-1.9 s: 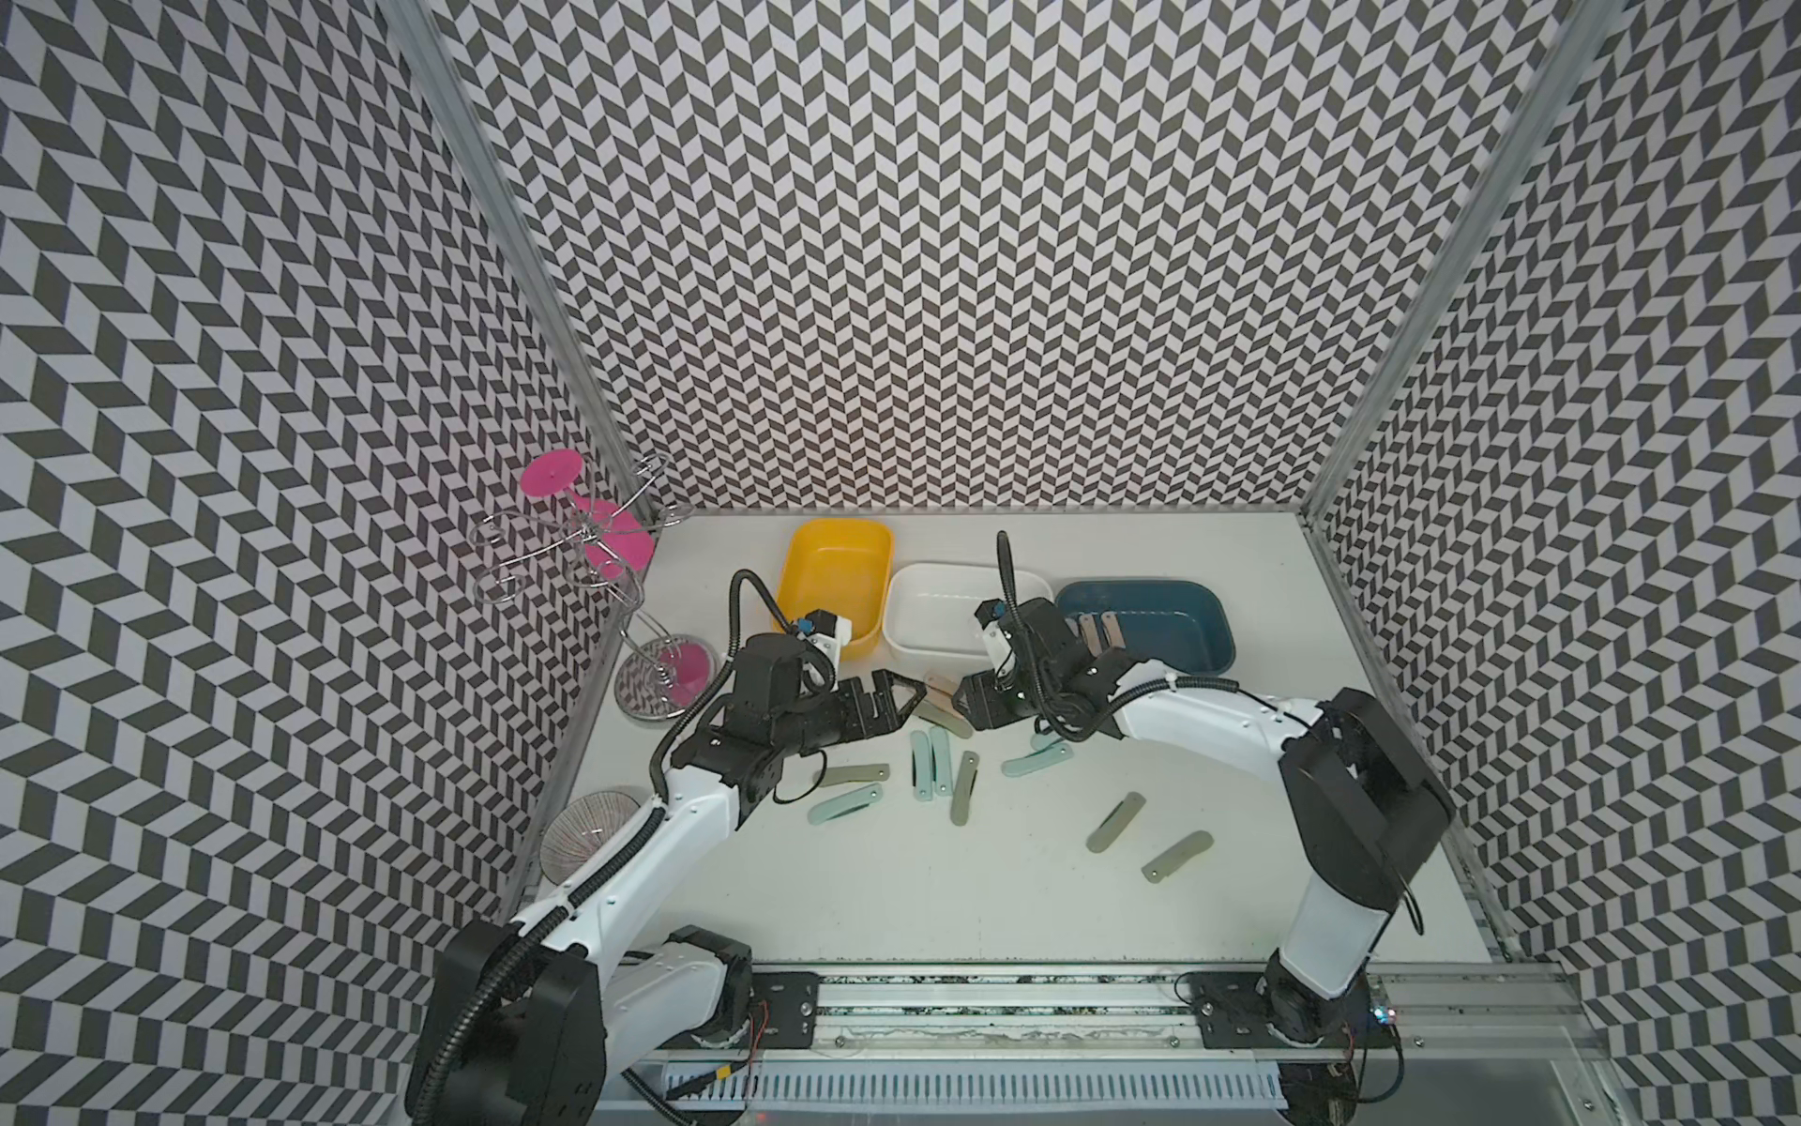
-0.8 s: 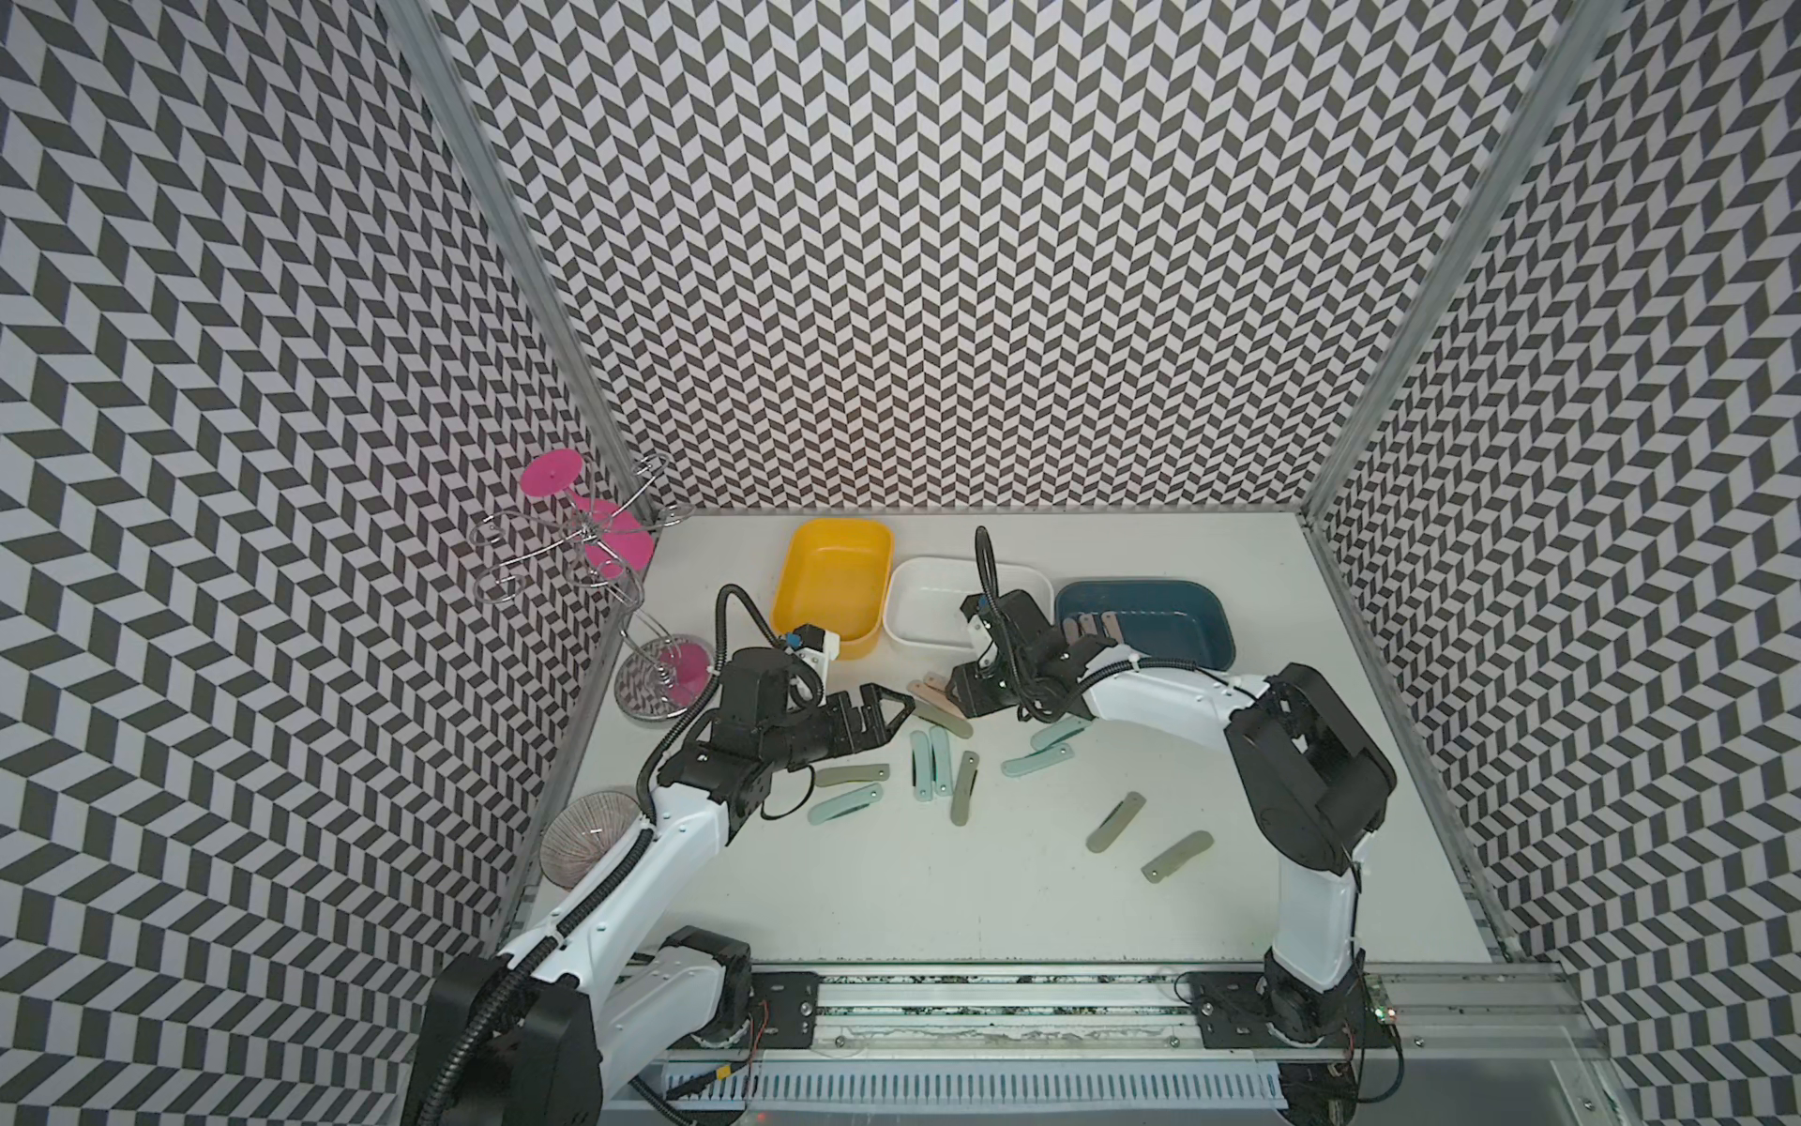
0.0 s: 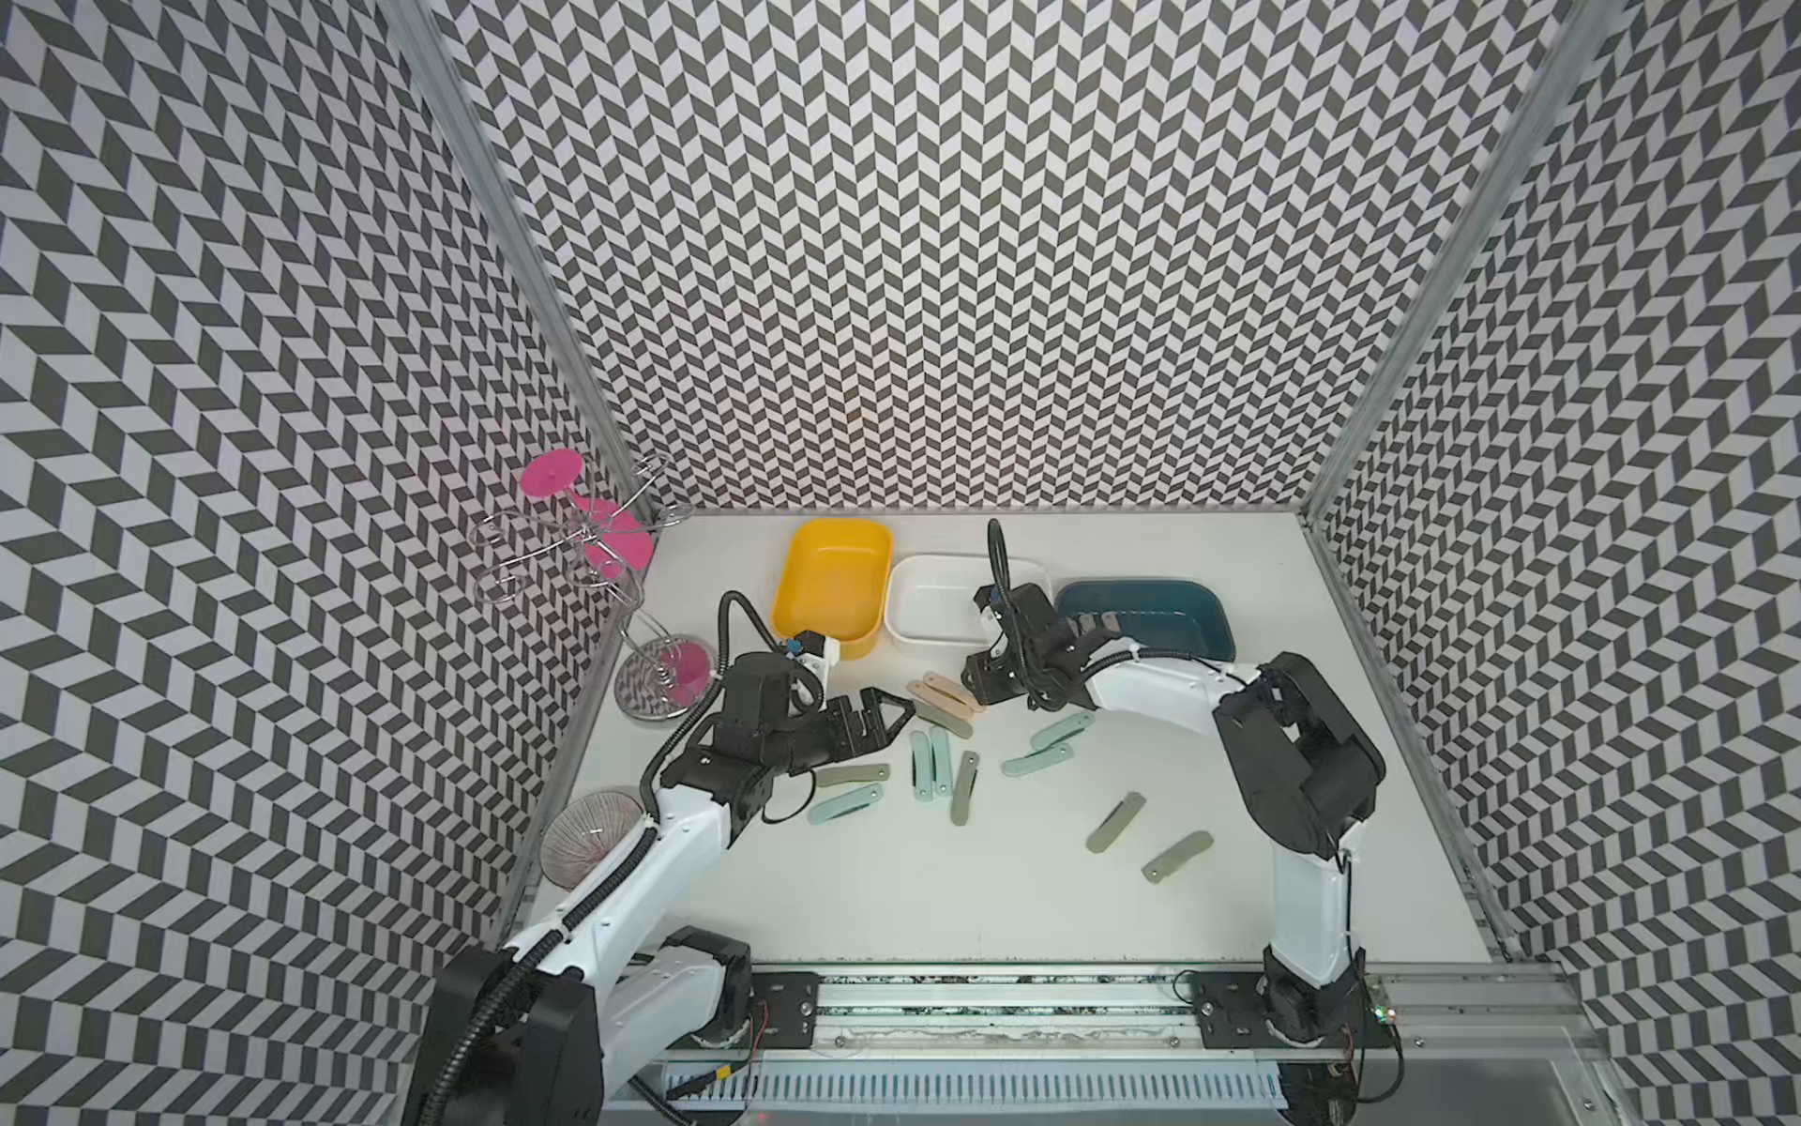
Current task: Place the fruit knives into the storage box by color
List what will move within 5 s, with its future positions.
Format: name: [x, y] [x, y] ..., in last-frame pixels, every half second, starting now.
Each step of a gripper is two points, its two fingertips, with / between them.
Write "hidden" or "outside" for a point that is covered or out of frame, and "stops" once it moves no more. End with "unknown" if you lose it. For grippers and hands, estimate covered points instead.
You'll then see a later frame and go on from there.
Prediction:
pink folding fruit knife: [951, 690] [949, 689] [946, 687] [946, 688] [946, 690] [946, 690] [946, 690] [950, 692] [974, 704] stops
left gripper: [915, 704]/[912, 709] [915, 705]/[912, 711] [915, 706]/[912, 712] [915, 707]/[912, 712] [915, 705]/[912, 711] [915, 703]/[912, 709] [916, 702]/[914, 708] [921, 700]/[918, 705] [937, 692]/[934, 698] [968, 676]/[965, 681] [964, 674]/[961, 680]
right gripper: [962, 687]/[974, 664] [953, 703]/[967, 683] [944, 720]/[960, 702] [941, 716]/[957, 698] [942, 703]/[956, 685] [939, 707]/[953, 691] [938, 707]/[952, 693] [943, 709]/[957, 699] [974, 723]/[985, 715] [999, 732]/[1007, 718] [974, 719]/[988, 703]

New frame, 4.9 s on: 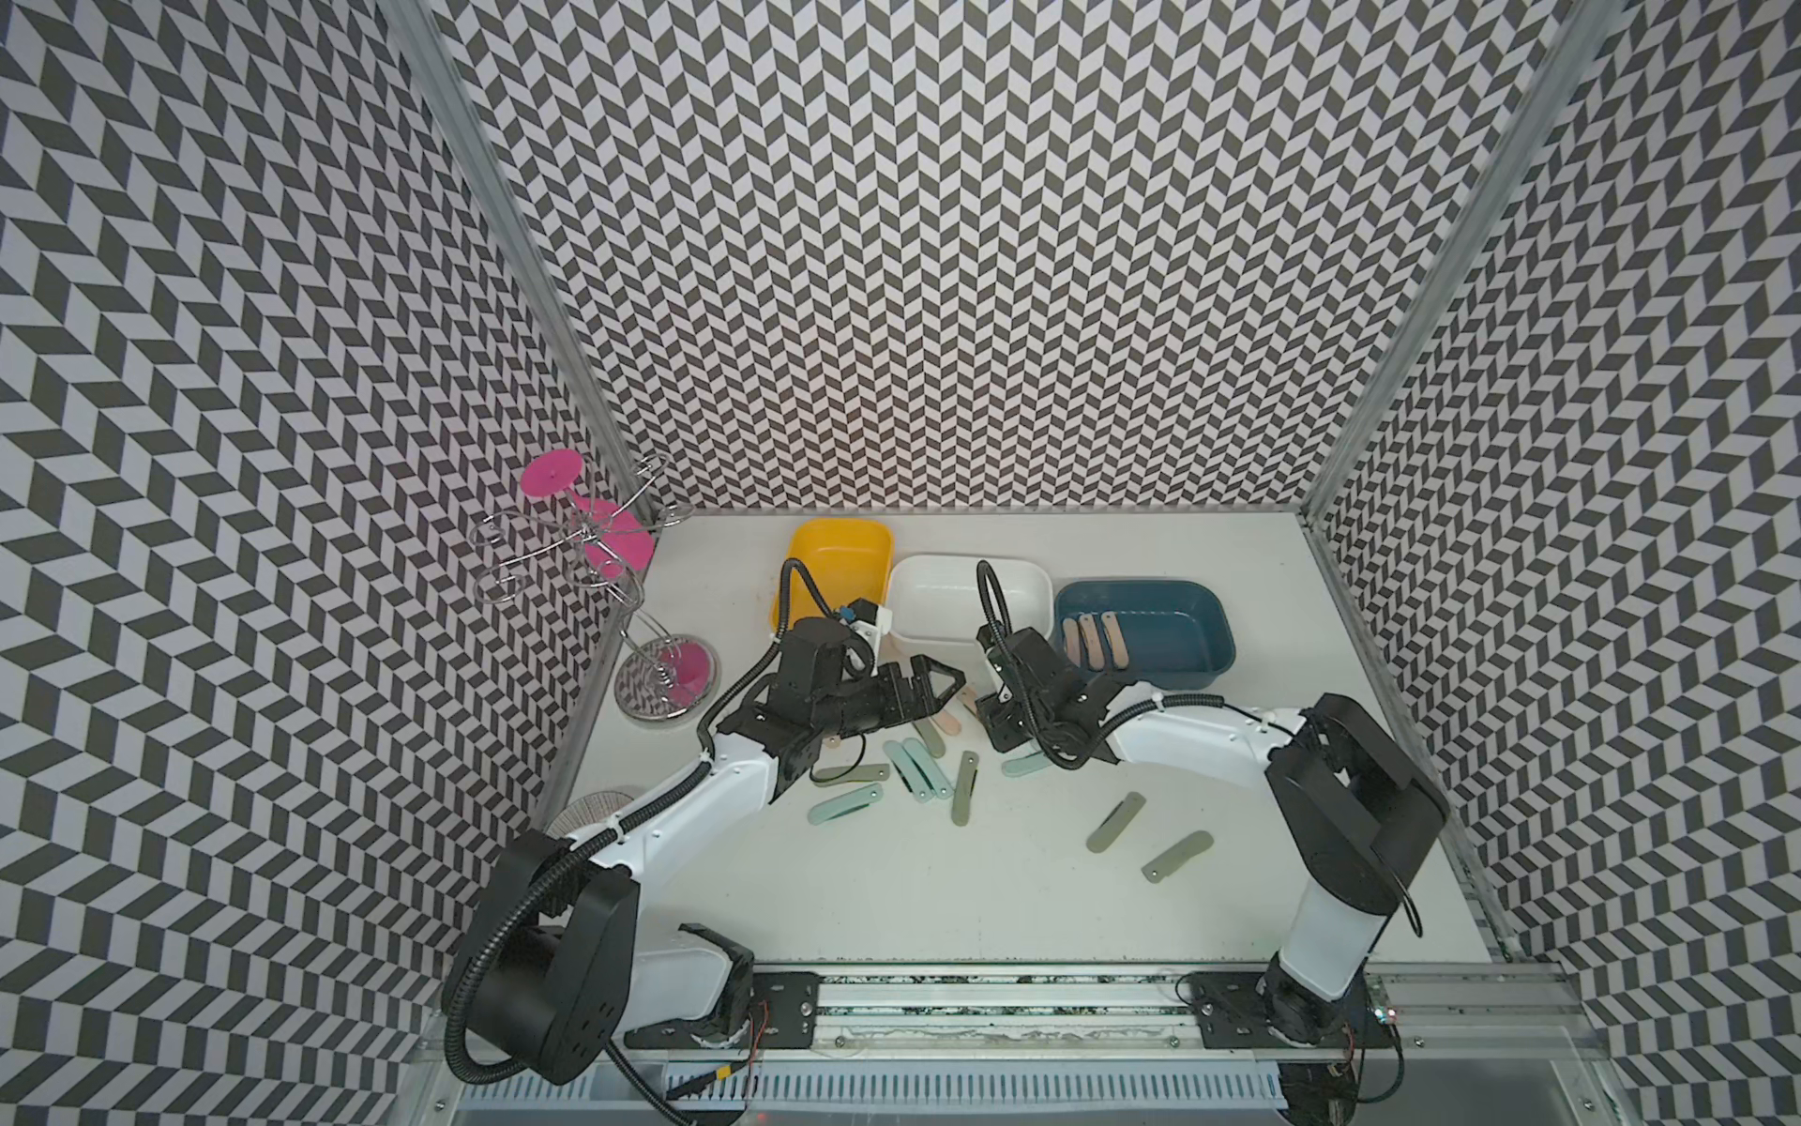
pink folding fruit knife: [977, 712] [971, 706] [971, 704] [996, 702] [1050, 654] [1121, 587] [1131, 601] hidden [1131, 633] stops
left gripper: [965, 676]/[962, 681] [961, 670]/[959, 675] [960, 667]/[957, 672] [960, 663]/[957, 669] [991, 640]/[989, 646] [1041, 620]/[1038, 626] [1048, 624]/[1045, 630] [1048, 625]/[1045, 631] [1047, 625]/[1044, 631] [1045, 627]/[1042, 633] [1014, 651]/[1011, 657]
right gripper: [977, 718]/[991, 701] [967, 722]/[981, 709] [966, 723]/[980, 712] [994, 721]/[1006, 712] [1048, 678]/[1060, 671] [1114, 607]/[1129, 604] [1123, 606]/[1137, 601] [1126, 620]/[1140, 614] [1126, 627]/[1140, 621] [1134, 613]/[1148, 599] [1103, 590]/[1114, 572]

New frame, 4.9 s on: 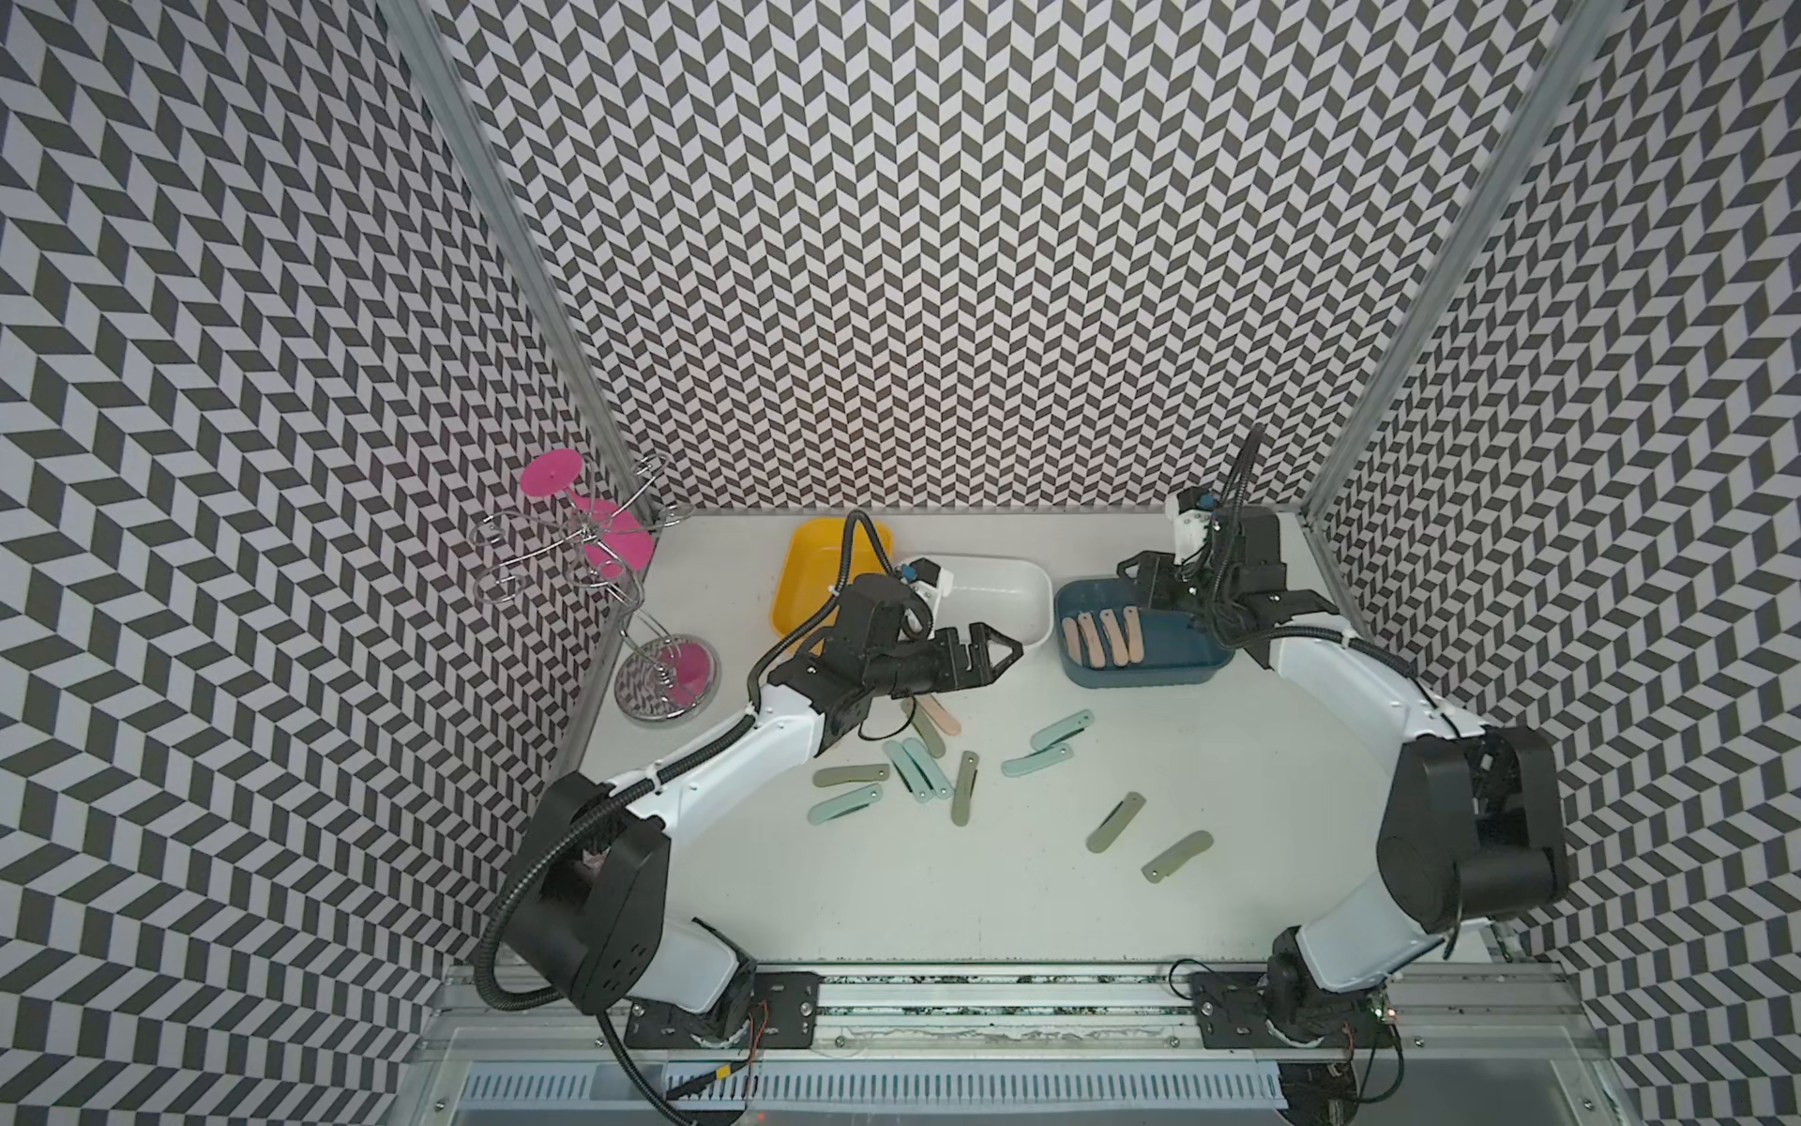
pink folding fruit knife: [940, 715] [940, 715] [934, 709] [929, 704] [929, 704] [929, 704] [934, 707] [964, 720] [1011, 717] [1050, 715] [1048, 718]
left gripper: [1024, 647]/[1022, 653] [946, 674]/[943, 679] [905, 687]/[902, 692] [894, 690]/[891, 695] [893, 690]/[890, 695] [892, 690]/[889, 695] [893, 689]/[890, 695] [907, 683]/[904, 688] [952, 662]/[949, 667] [986, 646]/[983, 651] [979, 653]/[976, 658]
right gripper: [1120, 577]/[1131, 560] [991, 672]/[1005, 653] [936, 716]/[951, 698] [930, 723]/[947, 707] [927, 721]/[942, 707] [924, 715]/[937, 704] [930, 718]/[942, 710] [960, 726]/[971, 717] [1016, 695]/[1027, 686] [1057, 683]/[1069, 672] [1043, 718]/[1057, 699]

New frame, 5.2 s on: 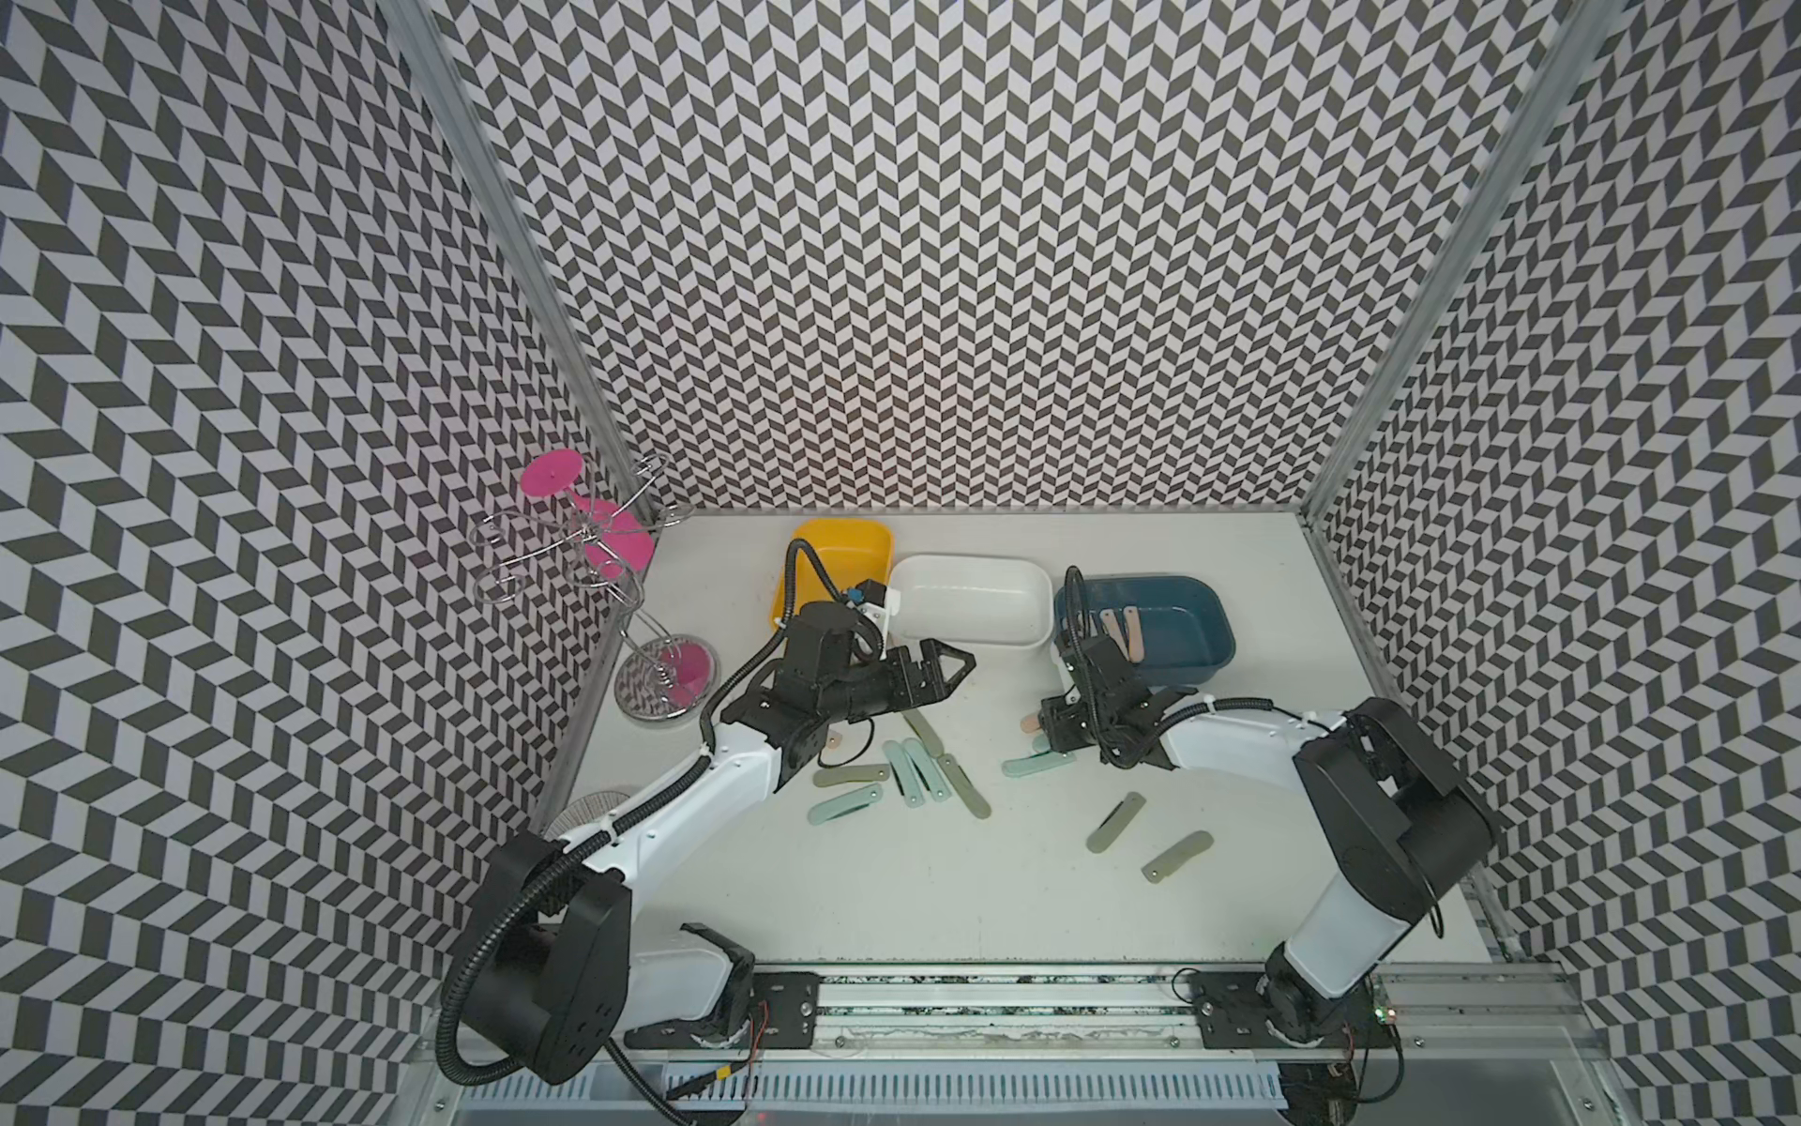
pink folding fruit knife: [1047, 721] [1030, 721] hidden hidden hidden hidden [993, 709] [999, 718] [1000, 714] [1005, 708] [1025, 676]
right gripper: [1038, 723]/[1053, 704] [1013, 718]/[1027, 698] [996, 712]/[1010, 692] [987, 710]/[1001, 690] [978, 708]/[992, 688] [974, 709]/[988, 690] [988, 723]/[1002, 707] [985, 726]/[999, 715] [989, 727]/[1001, 719] [998, 729]/[1010, 721] [1024, 702]/[1035, 695]

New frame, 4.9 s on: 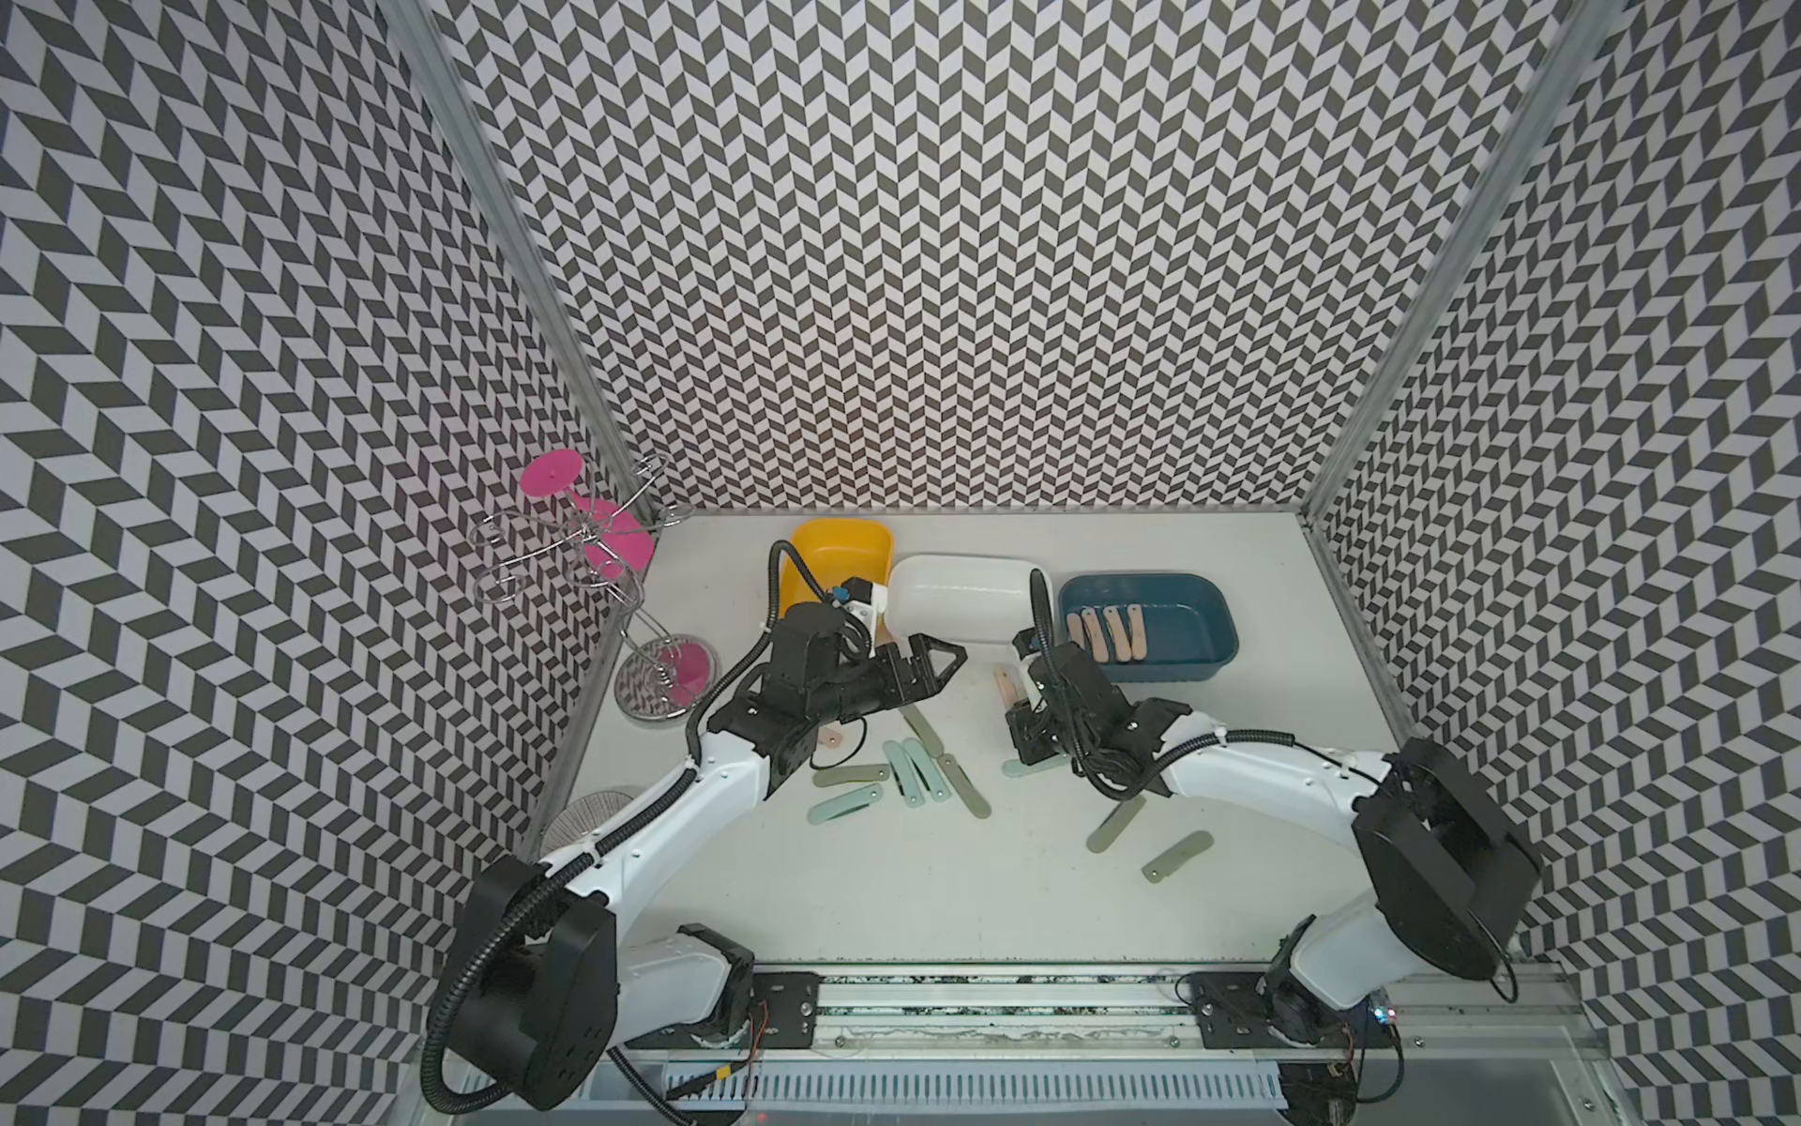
pink folding fruit knife: [1007, 692] [1094, 612] [1171, 577] [1179, 600] [1171, 611] [1167, 625] stops
left gripper: [968, 650]/[965, 656] [1006, 612]/[1003, 618] [1044, 586]/[1041, 591] [1050, 591]/[1047, 597] [1047, 586]/[1044, 591] [1047, 586]/[1044, 591] [1044, 587]/[1041, 593] [1015, 610]/[1012, 616] [981, 643]/[978, 648] [947, 675]/[944, 680] [940, 681]/[937, 687]
right gripper: [1007, 718]/[1019, 709] [1088, 639]/[1101, 635] [1159, 602]/[1174, 600] [1168, 616]/[1182, 614] [1159, 619]/[1174, 616] [1153, 617]/[1167, 614] [1152, 606]/[1171, 598] [1152, 585]/[1166, 571] [1144, 589]/[1158, 575] [1136, 593]/[1150, 579] [1139, 611]/[1155, 602]

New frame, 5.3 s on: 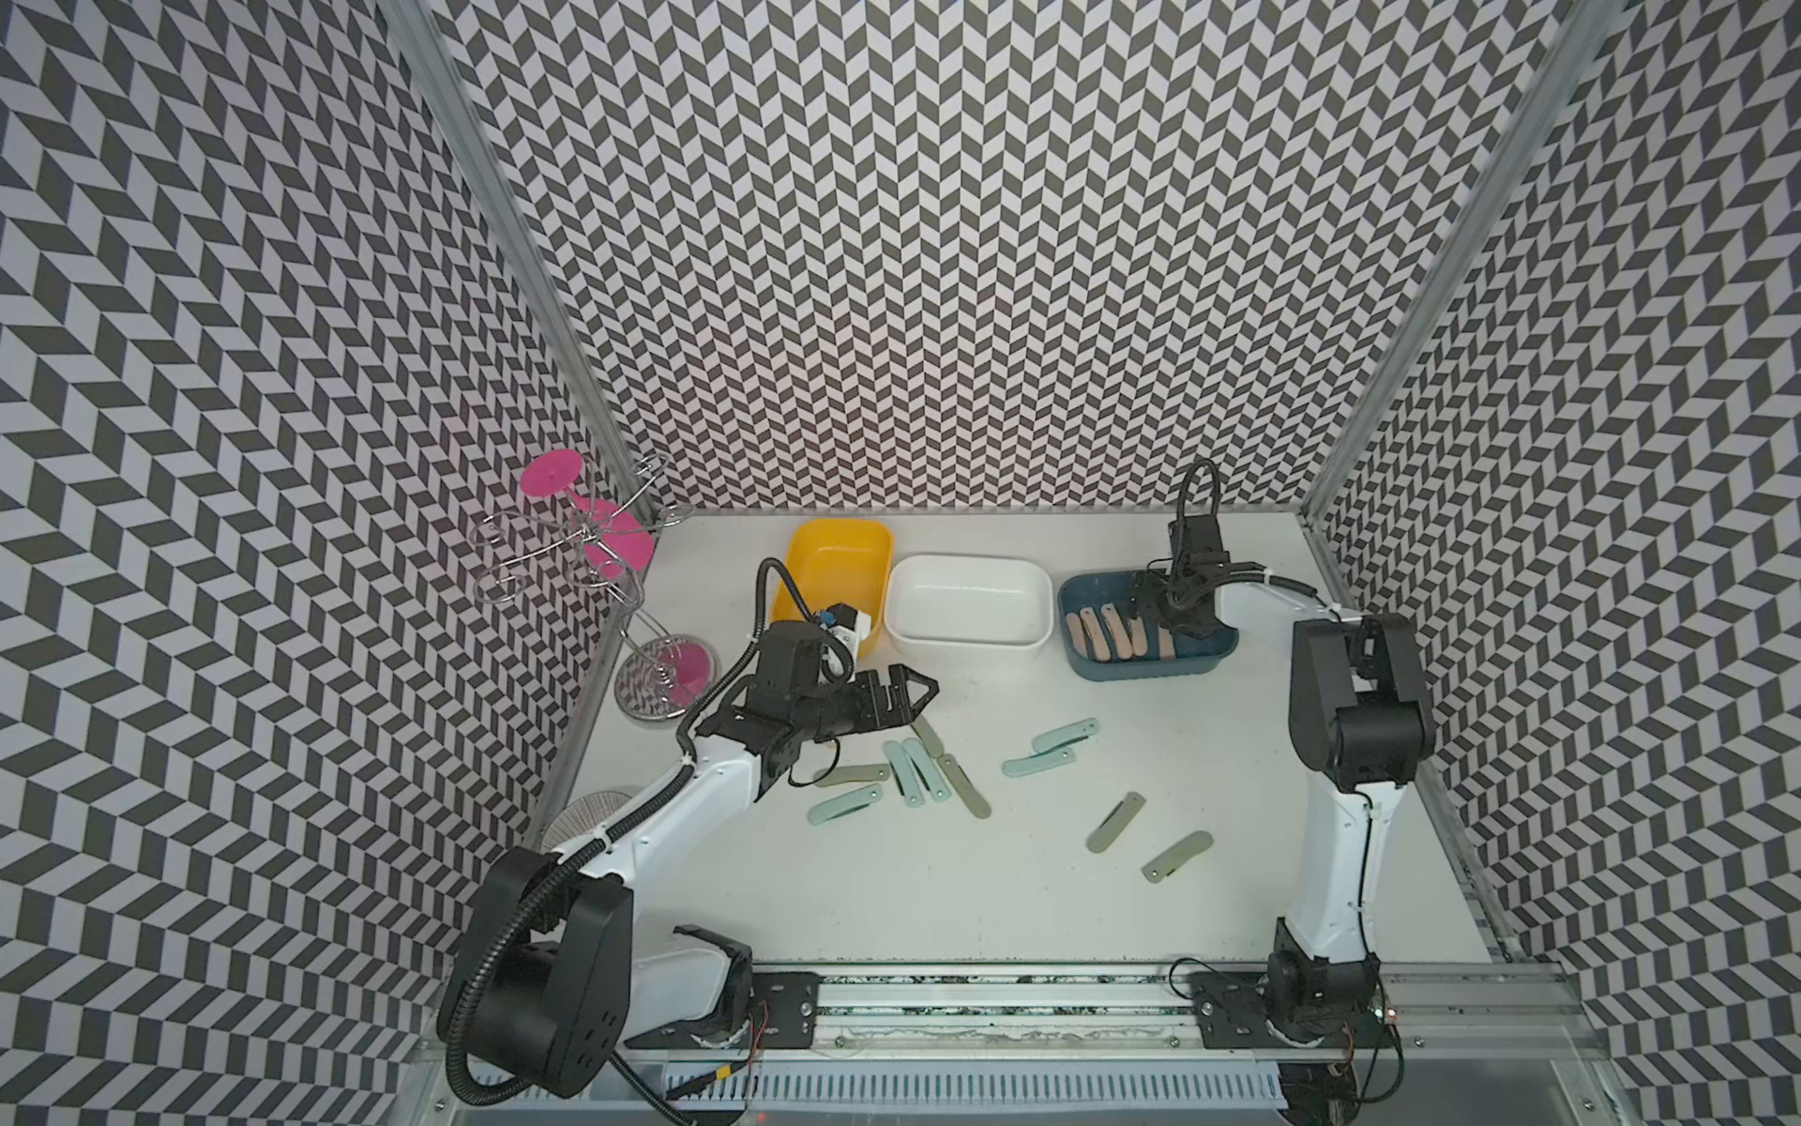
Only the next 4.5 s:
left gripper: [940, 681]/[937, 687] [940, 681]/[937, 687] [905, 672]/[903, 678] [870, 663]/[869, 669] [837, 655]/[837, 661] [815, 651]/[815, 656] [794, 646]/[794, 652] [782, 643]/[782, 649] stops
right gripper: [1140, 614]/[1157, 605] [1143, 616]/[1159, 608] [1066, 628]/[1082, 616] [990, 639]/[1005, 624] [918, 656]/[932, 639] [865, 699]/[880, 681] [812, 743]/[828, 723] [789, 755]/[806, 739] stops

